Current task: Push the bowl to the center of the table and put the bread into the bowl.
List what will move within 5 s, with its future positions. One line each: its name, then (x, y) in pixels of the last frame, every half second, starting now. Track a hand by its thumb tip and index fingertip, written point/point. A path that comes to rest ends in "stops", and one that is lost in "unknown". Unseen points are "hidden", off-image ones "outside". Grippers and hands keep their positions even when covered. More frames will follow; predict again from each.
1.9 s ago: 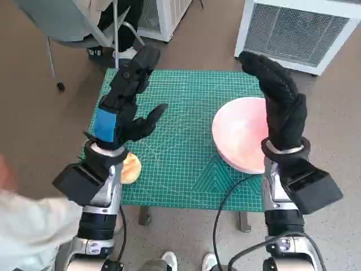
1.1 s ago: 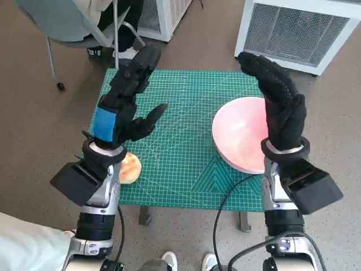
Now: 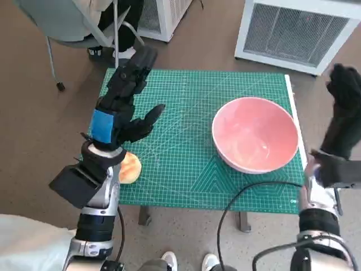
pink bowl: (255, 135) (255, 135) (255, 135) (246, 133) (235, 130) (221, 128) (210, 129) (203, 130) stops
hand on the left: (164, 105)/(155, 50) (164, 106)/(154, 51) (162, 108)/(152, 54) (160, 109)/(150, 55) (157, 110)/(148, 56) (154, 111)/(143, 57) (148, 111)/(138, 58) (144, 111)/(134, 59) (134, 113)/(124, 60) (95, 107)/(84, 57) (95, 113)/(84, 67)
hand on the right: (360, 104)/(337, 66) (360, 110)/(333, 94) (338, 119)/(314, 110) (315, 115)/(292, 109) (304, 108)/(281, 103) (290, 100)/(267, 97) (277, 97)/(254, 96) (267, 95)/(245, 95) (280, 82)/(258, 80) (303, 60)/(261, 35) (289, 99)/(239, 50)

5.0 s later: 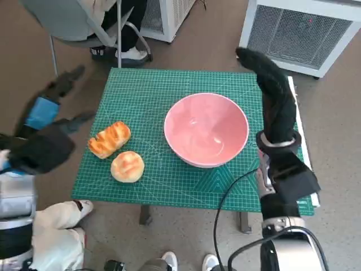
oblong ridged bread: (107, 141) (107, 141) (107, 141) (107, 141) (107, 141) (107, 141) (106, 137) (106, 134) (112, 113) (131, 97) (162, 105)
hand on the left: (95, 113)/(84, 67) (97, 124)/(92, 81) (99, 135)/(100, 95) (104, 141)/(106, 105) (110, 144)/(112, 112) (116, 147)/(118, 120) (116, 142)/(115, 115) (117, 138)/(118, 114) (125, 123)/(127, 94) (144, 112)/(149, 79) (173, 121)/(183, 89)
hand on the right: (289, 99)/(239, 50) (288, 106)/(235, 55) (286, 113)/(232, 60) (285, 116)/(230, 62) (284, 116)/(229, 63) (283, 117)/(228, 63) (282, 117)/(227, 63) (283, 117)/(229, 63) (285, 117)/(230, 63) (286, 117)/(232, 64) (288, 118)/(234, 66)

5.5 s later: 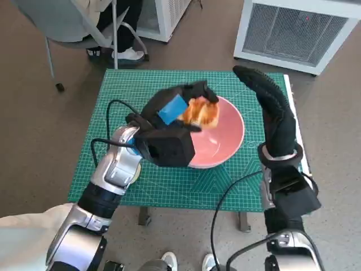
oblong ridged bread: (193, 112) (199, 133) (206, 123) (204, 131) (203, 140) (202, 146) stops
round bread bun: (125, 168) (125, 168) (125, 168) (125, 168) (125, 168) (125, 168) (125, 168) (125, 168) (124, 167) (122, 165) (125, 142)
hand on the left: (201, 129)/(217, 100) (198, 143)/(222, 110) (191, 139)/(216, 94) (162, 153)/(184, 107) (133, 168)/(152, 120) (112, 180)/(128, 132) (119, 184)/(135, 140) (127, 188)/(141, 149) (128, 184)/(142, 150) (128, 179)/(140, 152) (131, 157)/(141, 129)

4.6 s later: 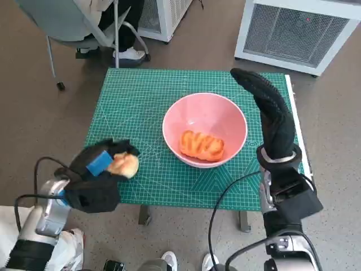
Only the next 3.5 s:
round bread bun: (122, 164) (125, 137) (156, 127) (186, 118) (206, 120) (216, 126) (212, 126) (212, 124)
hand on the left: (128, 178)/(139, 152) (132, 152)/(142, 124) (160, 143)/(174, 114) (187, 135)/(207, 105) (200, 131)/(221, 95) (200, 128)/(217, 83) (194, 117)/(197, 57) (187, 110)/(170, 41)
hand on the right: (288, 120)/(232, 71) (289, 121)/(234, 72) (289, 121)/(233, 72) (289, 121)/(233, 73) (289, 122)/(233, 73) (290, 122)/(235, 73) (293, 117)/(237, 68) (296, 108)/(237, 57)

